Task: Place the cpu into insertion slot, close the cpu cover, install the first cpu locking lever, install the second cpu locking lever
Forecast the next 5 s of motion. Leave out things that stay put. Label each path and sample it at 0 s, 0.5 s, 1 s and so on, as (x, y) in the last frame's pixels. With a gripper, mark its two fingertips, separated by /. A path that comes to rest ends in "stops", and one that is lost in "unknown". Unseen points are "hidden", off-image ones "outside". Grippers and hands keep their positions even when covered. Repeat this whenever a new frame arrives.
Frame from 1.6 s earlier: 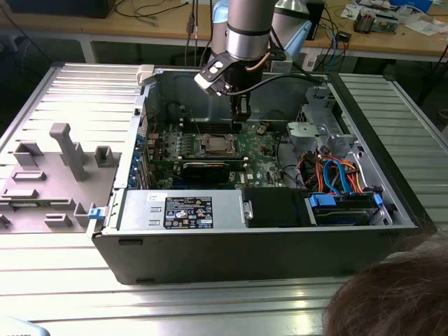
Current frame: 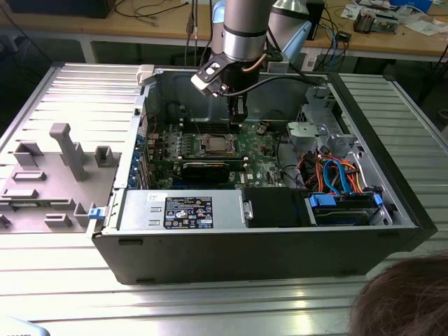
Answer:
gripper: (233, 130)/(233, 130) (232, 131)/(231, 130) (230, 131)/(230, 131) (230, 131)/(230, 131) (229, 131)/(229, 131) (229, 131)/(229, 131) (228, 132)/(228, 131) (227, 132)/(227, 132) (226, 132)/(225, 132) stops

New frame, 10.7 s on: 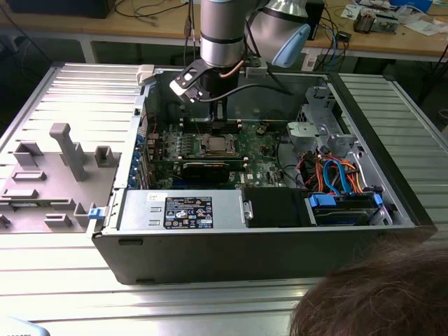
gripper: (216, 134)/(216, 134) (215, 135)/(215, 135) (215, 135)/(215, 135) (214, 136)/(214, 136) (213, 137)/(213, 136) (212, 139)/(212, 139) (211, 142)/(211, 142) stops

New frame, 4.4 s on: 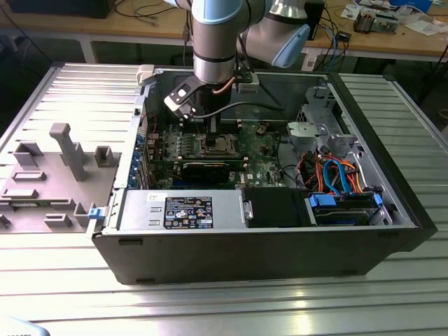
gripper: (210, 145)/(210, 145) (211, 145)/(211, 145) (215, 144)/(215, 144) (220, 143)/(220, 143) (223, 143)/(223, 142) (224, 138)/(224, 138) (225, 128)/(225, 128) stops

